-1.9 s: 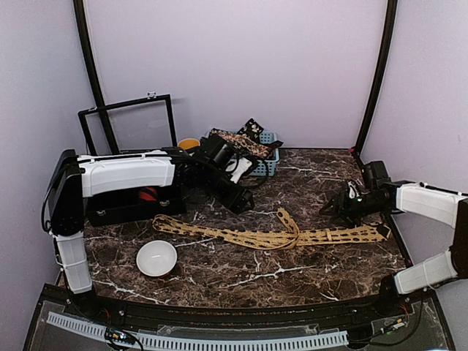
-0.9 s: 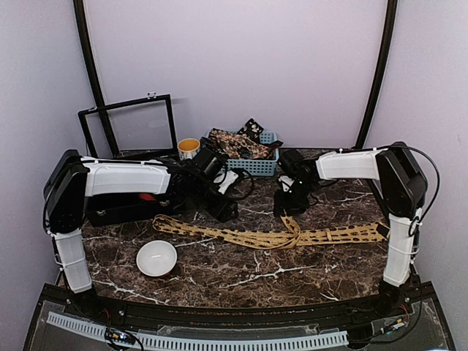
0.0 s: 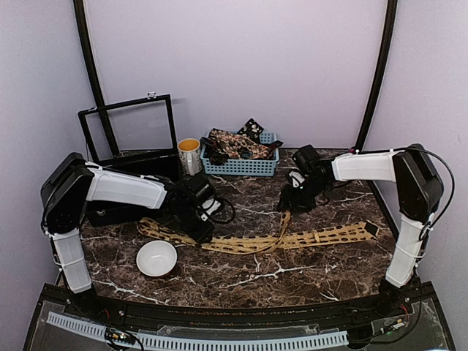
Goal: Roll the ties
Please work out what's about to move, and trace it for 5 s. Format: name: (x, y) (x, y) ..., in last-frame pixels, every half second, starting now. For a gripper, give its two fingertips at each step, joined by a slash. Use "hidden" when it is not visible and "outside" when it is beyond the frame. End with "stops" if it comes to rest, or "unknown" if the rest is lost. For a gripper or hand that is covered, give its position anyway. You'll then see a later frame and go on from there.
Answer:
yellow patterned tie: (262, 242) (254, 242) (254, 242) (254, 242) (254, 242) (254, 242) (254, 242) (255, 240) (254, 239) (250, 240) (247, 241)
robot's left gripper: (200, 235)/(208, 241) (192, 221)/(209, 229) (199, 191)/(220, 201) (191, 177)/(217, 187) (197, 169)/(223, 178) (222, 186)/(245, 201) (217, 186)/(241, 202) (221, 212)/(238, 232) (236, 225)/(247, 240) (254, 225)/(264, 236) (235, 234)/(238, 238)
robot's right gripper: (278, 209)/(290, 212) (272, 210)/(285, 212) (276, 206)/(289, 206) (275, 219)/(283, 218) (281, 202)/(282, 202) (279, 204)/(291, 205) (274, 218)/(283, 217) (280, 204)/(281, 204) (288, 203)/(288, 203) (301, 213)/(301, 213) (292, 223)/(293, 223)

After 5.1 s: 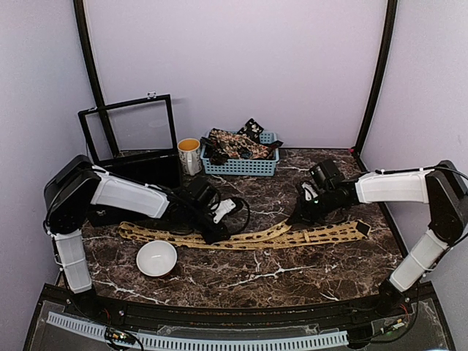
yellow patterned tie: (246, 241) (246, 242) (246, 242) (232, 248) stops
robot's left gripper: (227, 234)/(230, 238) (230, 223)/(240, 236) (243, 233)/(250, 243) (206, 234)/(215, 246) (243, 227)/(248, 237) (245, 243)/(248, 250) (259, 236)/(260, 237) (259, 248)/(259, 250) (269, 249)/(270, 250) (276, 248)/(277, 249) (278, 249)/(279, 250)
robot's right gripper: (288, 223)/(288, 223) (299, 214)/(307, 218) (304, 236)/(310, 238) (288, 247)/(294, 249) (298, 232)/(302, 234) (300, 238)/(304, 240) (303, 246)/(305, 247) (303, 247)/(305, 247) (303, 247)/(305, 247) (303, 247)/(305, 247) (297, 239)/(302, 242)

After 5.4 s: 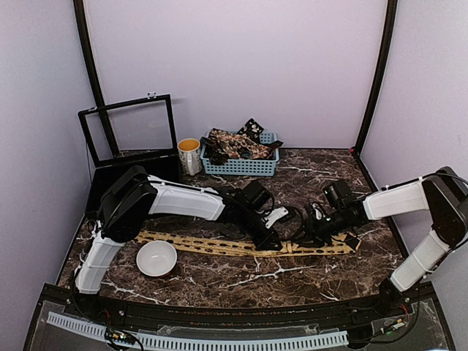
yellow patterned tie: (235, 248) (237, 247) (240, 246) (243, 246) (243, 246) (245, 245) (261, 243) (263, 242) (264, 242) (289, 239) (298, 239)
robot's left gripper: (279, 248)/(280, 249) (279, 246)/(283, 250) (273, 229)/(283, 240) (262, 224)/(273, 235) (252, 210)/(268, 224) (250, 209)/(266, 223) (248, 208)/(265, 222) (246, 207)/(264, 222) (245, 207)/(264, 222) (237, 202)/(258, 215) (222, 195)/(243, 206)
robot's right gripper: (291, 240)/(297, 244) (298, 246)/(298, 247) (320, 245)/(320, 245) (325, 238)/(332, 241) (304, 233)/(317, 238) (289, 243)/(301, 247) (314, 235)/(326, 240) (308, 228)/(317, 232) (296, 239)/(305, 244) (327, 231)/(335, 237) (340, 223)/(348, 231)

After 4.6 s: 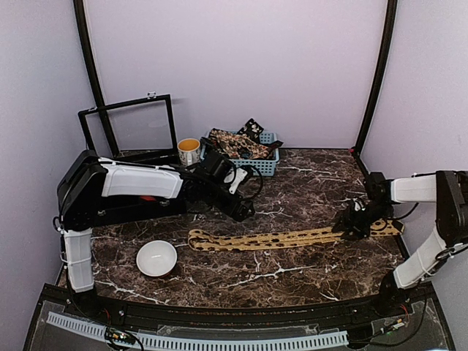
yellow patterned tie: (295, 238) (298, 239) (302, 240) stops
robot's left gripper: (233, 200)/(254, 213) (227, 196)/(247, 207) (265, 221)/(277, 242) (275, 233)/(281, 254) (276, 233)/(280, 251) (264, 195)/(280, 221) (253, 202)/(269, 227) (245, 199)/(263, 223) (244, 201)/(262, 224) stops
robot's right gripper: (333, 230)/(342, 237) (336, 217)/(344, 225) (324, 200)/(334, 209) (321, 205)/(330, 213) (325, 198)/(338, 208) (335, 206)/(352, 229) (339, 223)/(354, 242) (343, 232)/(353, 246) (347, 226)/(357, 242) (345, 224)/(355, 237) (360, 227)/(366, 239)

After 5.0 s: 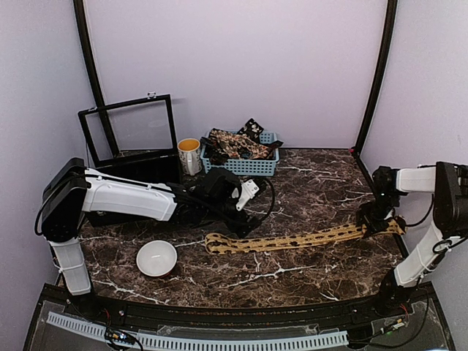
robot's left gripper: (242, 201)/(260, 223) (233, 196)/(254, 215) (221, 168)/(246, 180) (242, 211)/(257, 230) (257, 231)/(266, 253) (255, 239)/(259, 252) (251, 233)/(255, 246) (240, 187)/(261, 202) (247, 213)/(262, 206) (240, 228)/(253, 218) (238, 233)/(245, 222)
robot's right gripper: (359, 227)/(365, 239) (368, 219)/(377, 236) (348, 178)/(367, 197) (334, 133)/(351, 150) (325, 182)/(339, 200) (340, 205)/(355, 224) (346, 207)/(361, 226) (341, 182)/(354, 201) (304, 192)/(316, 211) (286, 208)/(300, 227) (289, 224)/(302, 242)

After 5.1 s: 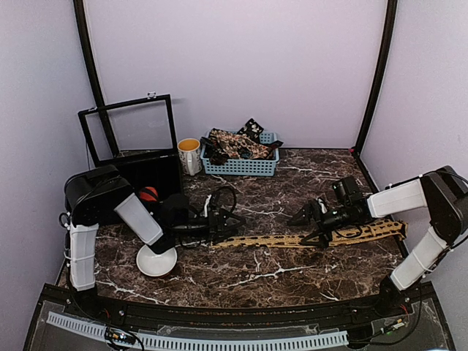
robot's left gripper: (237, 233)/(245, 222) (237, 225)/(247, 216) (232, 237)/(242, 228) (229, 199)/(247, 197) (244, 198)/(260, 210) (237, 210)/(253, 222) (224, 218)/(242, 227) (211, 229)/(223, 228) (211, 237)/(218, 235) (212, 237)/(213, 237) (218, 230)/(219, 230)
robot's right gripper: (289, 224)/(303, 242) (290, 225)/(303, 242) (290, 224)/(303, 242) (292, 204)/(305, 220) (300, 204)/(319, 209) (301, 228)/(319, 233) (302, 221)/(319, 227) (285, 220)/(295, 226) (260, 236)/(266, 239) (243, 243)/(247, 244) (236, 244)/(239, 244)

